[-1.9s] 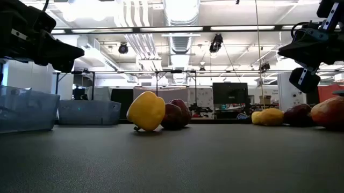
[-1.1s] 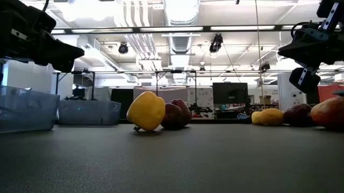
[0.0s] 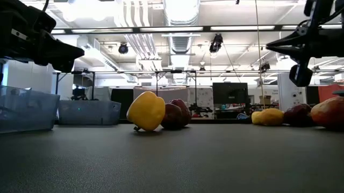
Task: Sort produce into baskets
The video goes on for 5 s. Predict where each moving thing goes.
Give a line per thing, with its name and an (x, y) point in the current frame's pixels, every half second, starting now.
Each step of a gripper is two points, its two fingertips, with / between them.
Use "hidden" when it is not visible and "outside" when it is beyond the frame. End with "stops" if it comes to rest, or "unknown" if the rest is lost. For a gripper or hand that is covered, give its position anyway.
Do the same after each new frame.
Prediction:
red-orange mango: (333, 113) (333, 113) (333, 113) (334, 113) (338, 112) (341, 112) (342, 112) (341, 112) (341, 112) (341, 112) (329, 112)
left gripper: (84, 53)/(83, 51) (84, 53)/(83, 51) (84, 53)/(83, 51) (84, 53)/(83, 51) (84, 53)/(83, 51) (84, 53)/(83, 51) (84, 53)/(83, 51) (85, 51)/(84, 49) (86, 48)/(85, 45) (86, 46)/(85, 44) (87, 45)/(86, 42)
right gripper: (266, 47)/(267, 45) (252, 46)/(253, 42) (300, 64)/(303, 62) (322, 85)/(327, 81) (323, 105)/(336, 98) (325, 116)/(343, 107) (327, 110)/(343, 102) (326, 106)/(343, 99) (323, 114)/(343, 104) (327, 117)/(343, 105) (316, 120)/(339, 110)

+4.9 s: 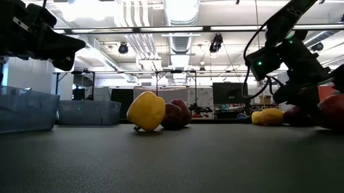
red-orange mango: (335, 112) (304, 112) (293, 110) (330, 48) hidden hidden hidden hidden hidden hidden hidden
left gripper: (86, 45)/(85, 42) (90, 43)/(89, 40) (91, 38)/(89, 35) (82, 21)/(79, 17) (74, 7)/(70, 5) (76, 3)/(73, 0) (82, 8)/(79, 3) (85, 11)/(81, 6) (87, 13)/(83, 8) (87, 14)/(84, 9) (89, 15)/(86, 11)
right gripper: (324, 119)/(343, 109) (287, 122)/(321, 113) (272, 121)/(310, 112) (313, 49)/(337, 41) outside outside outside outside outside (286, 75)/(306, 68) (279, 98)/(294, 87)

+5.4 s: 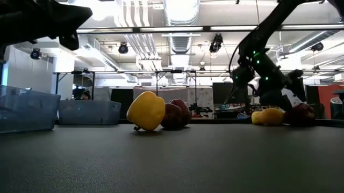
glossy dark red apple: (299, 115) (295, 100) (290, 86) hidden hidden hidden hidden hidden hidden hidden hidden
left gripper: (92, 13)/(89, 9) (92, 9)/(89, 5) (92, 5)/(89, 1) (92, 3)/(89, 0) (91, 1)/(89, 0) (91, 1)/(89, 0) (91, 1)/(89, 0) (94, 2)/(91, 0) (95, 4)/(92, 0) stops
right gripper: (291, 112)/(305, 102) (289, 101)/(302, 91) (286, 91)/(299, 80) outside outside outside outside (179, 55)/(198, 64) (165, 88)/(182, 90) (164, 103)/(181, 101) (169, 108)/(185, 105)

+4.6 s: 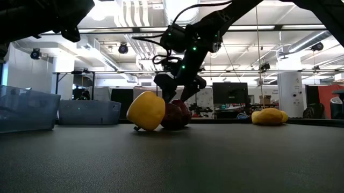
red bell pepper: (178, 113) (178, 113) (199, 78) (216, 49) hidden hidden hidden hidden hidden hidden hidden
dark purple fruit: hidden hidden hidden hidden hidden hidden hidden hidden (343, 116) (338, 82) hidden
right gripper: (165, 105)/(182, 102) (170, 109)/(185, 106) (188, 72)/(203, 68) (203, 42)/(218, 38) outside outside outside (343, 84)/(343, 72) (343, 119)/(343, 107) (343, 88)/(343, 76) outside

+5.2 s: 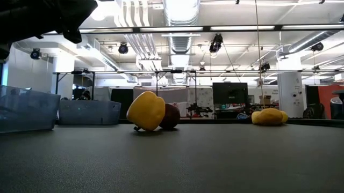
yellow bell pepper: (146, 111) (146, 111) (146, 111) (146, 111) (146, 111) (146, 111) (146, 111) (142, 111) (137, 111) stops
right gripper: outside outside outside (205, 54)/(223, 70) (169, 98)/(177, 96) (166, 104)/(172, 101) (163, 111)/(168, 107) (168, 119)/(169, 114) (175, 128)/(173, 121) outside outside

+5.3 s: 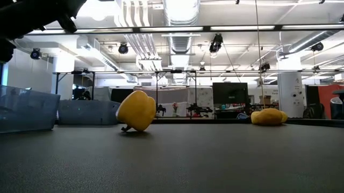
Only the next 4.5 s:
yellow bell pepper: (137, 111) (137, 111) (137, 111) (137, 111) (137, 111) (145, 113) (165, 113) (185, 113) (180, 105) (166, 69)
left gripper: (94, 0)/(90, 0) (111, 10)/(107, 9) (128, 21)/(125, 17) (131, 54)/(125, 53) (133, 88)/(125, 89) (150, 107)/(138, 105) (165, 134)/(156, 121) (194, 134)/(180, 122) (204, 124)/(186, 115) (183, 85)/(171, 79)
right gripper: outside outside (319, 50)/(325, 46) (261, 44)/(265, 40) (204, 40)/(207, 36) (210, 48)/(211, 43) (209, 55)/(211, 51) (205, 91)/(209, 88) (202, 120)/(204, 116) (212, 96)/(215, 94)

